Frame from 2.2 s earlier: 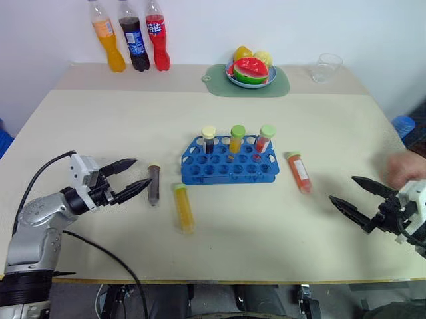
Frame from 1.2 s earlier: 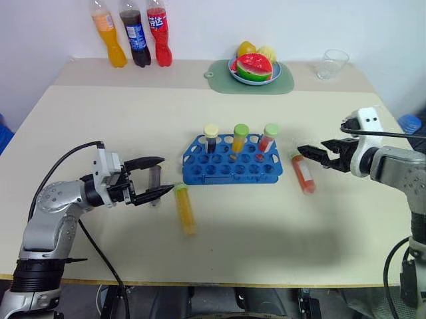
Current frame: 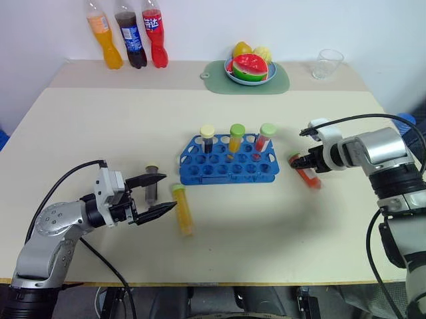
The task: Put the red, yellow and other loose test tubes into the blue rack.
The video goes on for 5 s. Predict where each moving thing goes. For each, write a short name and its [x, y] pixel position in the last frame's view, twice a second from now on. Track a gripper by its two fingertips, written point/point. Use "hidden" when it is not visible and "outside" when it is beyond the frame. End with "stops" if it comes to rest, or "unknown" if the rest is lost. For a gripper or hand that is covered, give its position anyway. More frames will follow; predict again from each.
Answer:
red test tube with green cap: [305, 171] [285, 156] [266, 149] [262, 149] [264, 155] [268, 161] stops
left gripper: [167, 175]/[178, 203] [170, 168]/[181, 194] [171, 163]/[182, 188] [170, 163]/[182, 187] [171, 162]/[183, 187] [171, 163]/[183, 186] [169, 165]/[180, 188] [165, 166]/[174, 190] [164, 161]/[176, 178] [171, 167]/[179, 176] [173, 176]/[184, 178]
right gripper: [290, 165]/[301, 159] [272, 151]/[286, 143] [254, 143]/[270, 135] [252, 141]/[268, 135] [250, 155]/[272, 143] [257, 172]/[281, 151] [257, 184]/[276, 159] [248, 195]/[261, 170] [249, 212]/[257, 182] [254, 219]/[259, 188] [256, 224]/[260, 191]

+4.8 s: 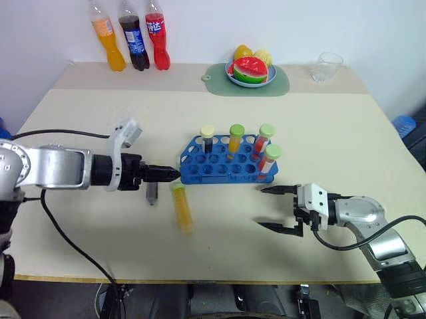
yellow test tube with green cap: [182, 208] [182, 208] [184, 208] [184, 208] [182, 208] [178, 209] [179, 209] [176, 211] [176, 211] [183, 190] [196, 157]
left gripper: [174, 170]/[181, 175] [170, 185]/[188, 182] [173, 194]/[185, 194] [171, 193]/[186, 194] [165, 194]/[187, 197] [164, 194]/[189, 198] [167, 194]/[188, 197] [169, 193]/[184, 194] [169, 192]/[183, 193] [177, 169]/[191, 172] [191, 131]/[204, 138]
right gripper: [258, 223]/[260, 191] [255, 224]/[259, 192] [254, 223]/[259, 192] [252, 220]/[258, 189] [252, 223]/[258, 191] [252, 225]/[258, 194] [252, 225]/[258, 193] [253, 224]/[258, 192] [253, 220]/[259, 189] [251, 215]/[258, 186] [251, 212]/[259, 183]

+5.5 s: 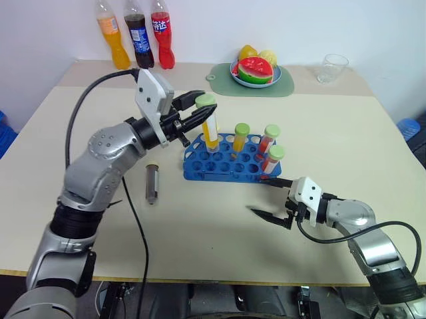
yellow test tube with green cap: [209, 123] [221, 133] [230, 140] [236, 143] [239, 147] [242, 150] [244, 151] [241, 147] [240, 152] [240, 165] [238, 165]
dark test tube with cream cap: [152, 183] [153, 183] [156, 182] [160, 182] [160, 182] [160, 182] [160, 182] [158, 182] [158, 182] [158, 182] [165, 182]
left gripper: [205, 92]/[218, 105] [223, 105]/[231, 120] [235, 113]/[241, 130] [243, 118]/[247, 136] [247, 122]/[251, 140] [251, 127]/[254, 144] [253, 128]/[256, 146] [249, 124]/[253, 142] [249, 130]/[252, 148] [248, 145]/[250, 161] [229, 94]/[245, 124]
right gripper: [250, 209]/[259, 181] [257, 208]/[269, 182] [262, 207]/[277, 182] [269, 207]/[287, 185] [274, 208]/[292, 186] [278, 208]/[297, 186] [277, 206]/[296, 184] [270, 186]/[290, 159] [258, 175]/[280, 148] [254, 177]/[278, 151] [261, 169]/[287, 141]

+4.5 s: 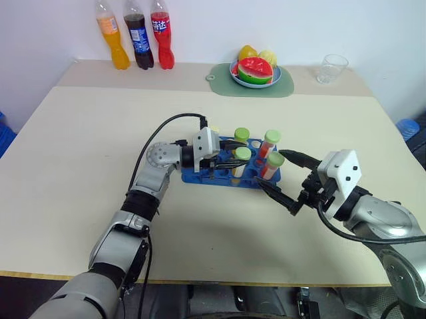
dark test tube with cream cap: [158, 182] [165, 182] [174, 182] [176, 182] [174, 182] [174, 182] [172, 183] [174, 182] [175, 182] [177, 181] [181, 180]
left gripper: [248, 145]/[250, 161] [229, 94]/[245, 124] [168, 70]/[196, 89] [126, 92]/[156, 100] [100, 120]/[131, 124] [106, 130]/[139, 134] [161, 150]/[181, 161] [169, 162]/[181, 169] [172, 173]/[181, 176] [167, 179]/[184, 178] [166, 182]/[191, 177]
right gripper: [254, 177]/[278, 151] [261, 169]/[287, 141] [290, 150]/[319, 132] [301, 129]/[333, 118] [301, 130]/[333, 122] [306, 141]/[337, 132] [310, 164]/[338, 151] [303, 180]/[327, 161] [296, 194]/[313, 169] [287, 200]/[298, 171] [278, 204]/[284, 171]

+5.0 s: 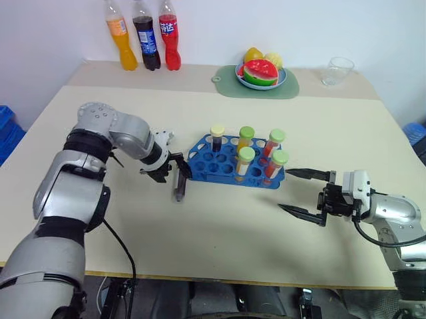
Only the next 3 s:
dark test tube with cream cap: [181, 180] [175, 181] [169, 183] [168, 136] [189, 140] [191, 148] [197, 152]
left gripper: [166, 182]/[191, 177] [164, 182]/[183, 179] [163, 182]/[176, 181] [167, 132]/[178, 136] [188, 132]/[197, 142] [192, 140]/[198, 152] [198, 146]/[204, 156]
right gripper: [278, 204]/[284, 171] [274, 203]/[280, 170] [271, 202]/[276, 169] [285, 197]/[294, 169] [292, 205]/[306, 176] [280, 206]/[292, 174] [274, 203]/[285, 171]

